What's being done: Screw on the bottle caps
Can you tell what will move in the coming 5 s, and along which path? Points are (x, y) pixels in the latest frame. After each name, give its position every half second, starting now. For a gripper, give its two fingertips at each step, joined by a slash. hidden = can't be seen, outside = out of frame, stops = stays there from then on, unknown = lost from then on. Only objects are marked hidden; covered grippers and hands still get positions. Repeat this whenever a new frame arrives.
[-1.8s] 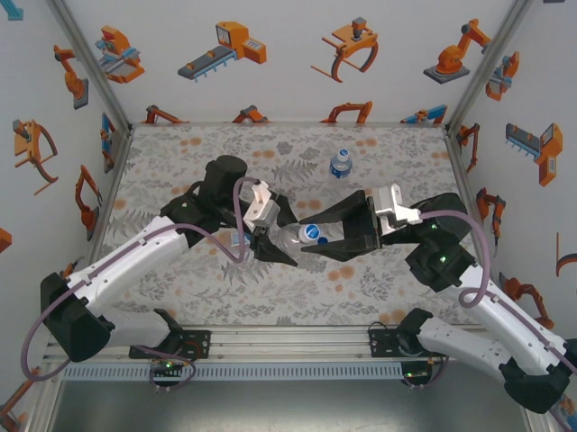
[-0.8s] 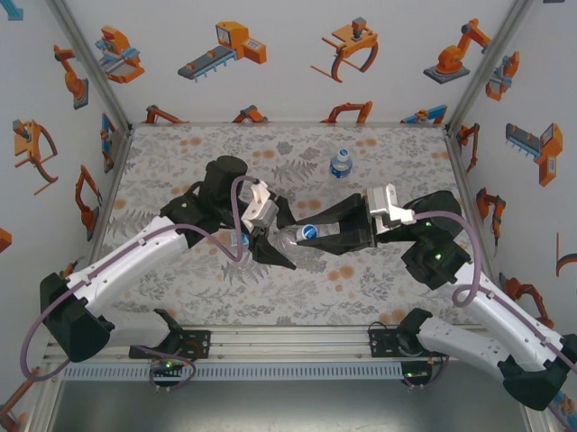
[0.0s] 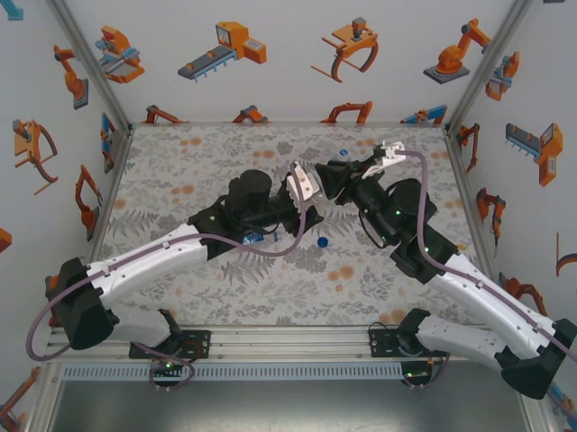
clear unlabeled bottle with blue-white cap: (315, 196) (310, 191) (314, 188) (312, 178) (311, 173) stops
robot's left gripper: (320, 190)/(330, 209) (314, 175)/(333, 203) (249, 169)/(278, 189) (229, 192)/(258, 204) (227, 202)/(254, 213) (218, 205)/(248, 215) (207, 203)/(238, 214) (194, 201)/(226, 213) (193, 207)/(225, 219) (201, 210)/(231, 223) (218, 212)/(244, 226)
robot's right gripper: (326, 153)/(337, 150) (320, 157)/(332, 154) (312, 148)/(323, 144) (303, 139)/(312, 135) (301, 139)/(310, 134) (298, 135)/(311, 128) (293, 136)/(305, 125) (256, 210)/(259, 193) (252, 241)/(253, 222) (252, 243)/(252, 228) (260, 242)/(260, 225)

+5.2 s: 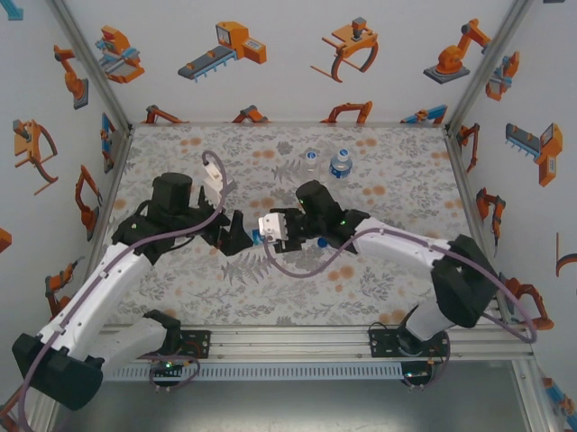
clear bottle with blue label: (258, 237) (280, 246) (288, 250) (289, 250) (289, 250) (279, 240) (260, 222) (251, 215) (245, 210) stops
robot's left gripper: (233, 209)/(255, 226) (269, 216)/(280, 238) (291, 226)/(296, 246) (295, 238)/(299, 254) (296, 242)/(299, 253) (286, 233)/(289, 245) (261, 212)/(265, 222) (252, 207)/(259, 219) (245, 198)/(254, 210) stops
robot's right gripper: (266, 244)/(263, 225) (283, 260)/(278, 241) (289, 265)/(282, 247) (290, 264)/(283, 247) (290, 265)/(283, 248) (291, 252)/(286, 226) (315, 208)/(333, 188) (321, 220)/(338, 220) (319, 223)/(332, 224) stops

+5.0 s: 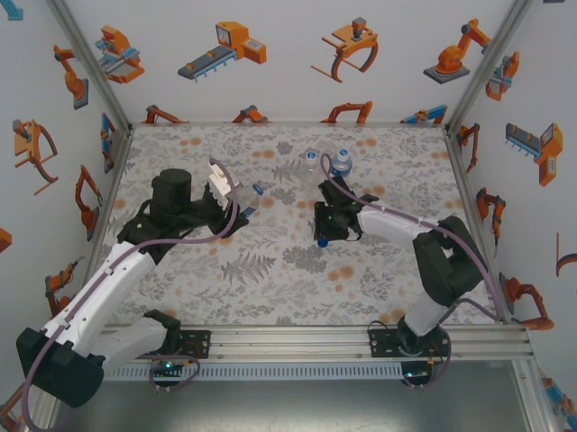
robot's right gripper: (316, 224)/(328, 225) (316, 224)/(328, 224) (315, 225)/(327, 226) (317, 229)/(325, 229) (314, 230)/(319, 232) (330, 228)/(338, 232) (321, 230)/(335, 231) (312, 229)/(325, 227) (310, 235)/(321, 233) stops

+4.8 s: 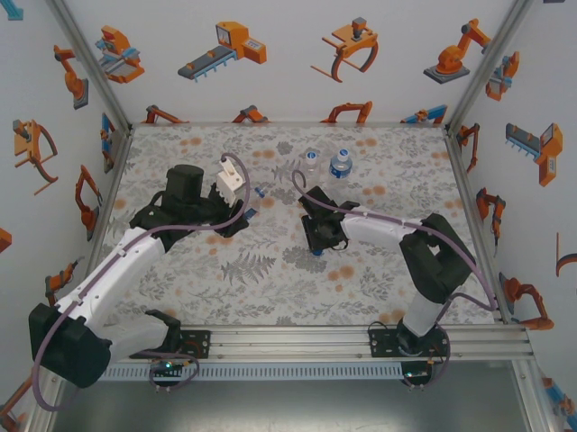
clear bottle with blue label: (244, 210) (244, 210) (244, 210) (245, 210) (246, 215) (248, 228) (249, 240) stops
blue bottle cap: (317, 251) (317, 252) (317, 252) (316, 248) (310, 233) (302, 237) (295, 241) (286, 242) stops
robot's left gripper: (244, 200)/(253, 211) (244, 201)/(254, 211) (244, 201)/(254, 212) (244, 201)/(254, 212) (249, 204)/(257, 217) (254, 217)/(259, 235) (258, 231)/(259, 250) (260, 234)/(261, 254) stops
robot's right gripper: (308, 236)/(318, 234) (308, 237)/(318, 235) (308, 238)/(318, 235) (309, 234)/(318, 232) (301, 220)/(308, 212) (300, 230)/(302, 215) (296, 248)/(294, 233) (286, 251)/(284, 235) stops

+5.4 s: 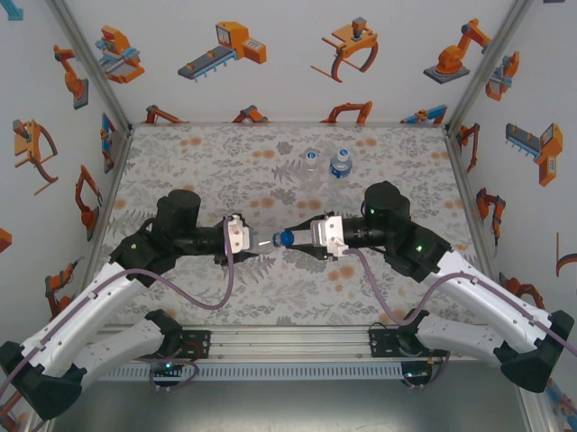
clear bottle with blue label: (252, 242) (254, 241) (255, 241) (257, 240) (258, 243) (253, 240) (240, 227) stops
blue bottle cap: (287, 238) (287, 237) (287, 234) (290, 231) (299, 223) (312, 228) (322, 259) (320, 266) stops
robot's left gripper: (263, 232)/(264, 251) (264, 231)/(265, 250) (265, 232)/(267, 250) (268, 231)/(269, 249) (270, 229)/(272, 246) (256, 228)/(259, 244) (241, 214)/(248, 228) stops
robot's right gripper: (285, 248)/(283, 232) (284, 246)/(283, 230) (282, 244)/(281, 228) (282, 238)/(283, 223) (288, 233)/(290, 219) (304, 211)/(312, 202) (315, 248)/(325, 246) (308, 250)/(323, 249) (310, 252)/(322, 251) stops

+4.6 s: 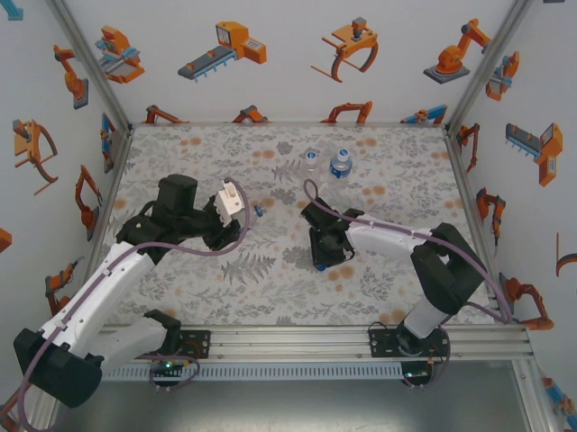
clear bottle with blue label: (238, 224) (238, 224) (242, 226) (250, 240) (238, 226) (208, 204) (184, 187) (180, 185) (181, 186) (184, 186) (218, 206)
blue bottle cap: (321, 266) (320, 265) hidden (284, 261) (256, 276) (253, 280) (251, 283) (250, 284) (250, 284) hidden (281, 232)
robot's left gripper: (241, 213)/(248, 227) (241, 213)/(248, 227) (245, 216)/(251, 231) (257, 230)/(259, 247) (244, 215)/(249, 231) (204, 191)/(216, 201) (178, 183)/(192, 188) (175, 182)/(189, 186) (175, 182)/(189, 186) (178, 182)/(191, 187) (221, 196)/(229, 207)
robot's right gripper: (315, 252)/(326, 251) (314, 250)/(324, 249) (310, 234)/(318, 232) (296, 222)/(296, 222) (295, 218)/(295, 218) (263, 259)/(267, 254) (236, 267)/(250, 257) (234, 275)/(246, 266) (236, 276)/(245, 269) (238, 274)/(246, 268) (267, 229)/(275, 222)

